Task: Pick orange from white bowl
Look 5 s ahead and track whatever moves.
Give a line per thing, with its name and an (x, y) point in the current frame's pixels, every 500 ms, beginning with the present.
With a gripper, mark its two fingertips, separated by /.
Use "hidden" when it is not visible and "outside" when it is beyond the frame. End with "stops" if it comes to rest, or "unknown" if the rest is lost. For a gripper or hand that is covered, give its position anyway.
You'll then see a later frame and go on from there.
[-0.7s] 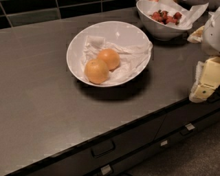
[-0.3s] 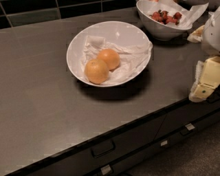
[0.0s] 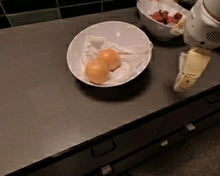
robot gripper: (177, 89)/(171, 32) (160, 78)/(145, 26) (150, 72)/(130, 23) (141, 68)/(117, 22) (126, 62)/(97, 23) (120, 65)/(91, 29) (117, 67)/(89, 34) (114, 68)/(90, 39) (115, 71)/(92, 45) (114, 75)/(92, 51) (111, 78)/(89, 53)

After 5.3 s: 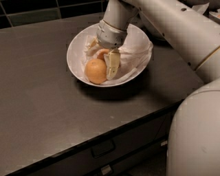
robot gripper: (109, 78)/(87, 55) (107, 79)/(86, 55) (106, 80)/(85, 57) (106, 81)/(85, 59) (106, 81)/(86, 60) (106, 81)/(87, 62) (106, 81)/(87, 63) stops

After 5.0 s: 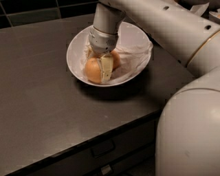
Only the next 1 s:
orange: (97, 70) (97, 63) (101, 55)
robot gripper: (104, 81)/(88, 63) (105, 76)/(87, 54) (108, 71)/(90, 44)

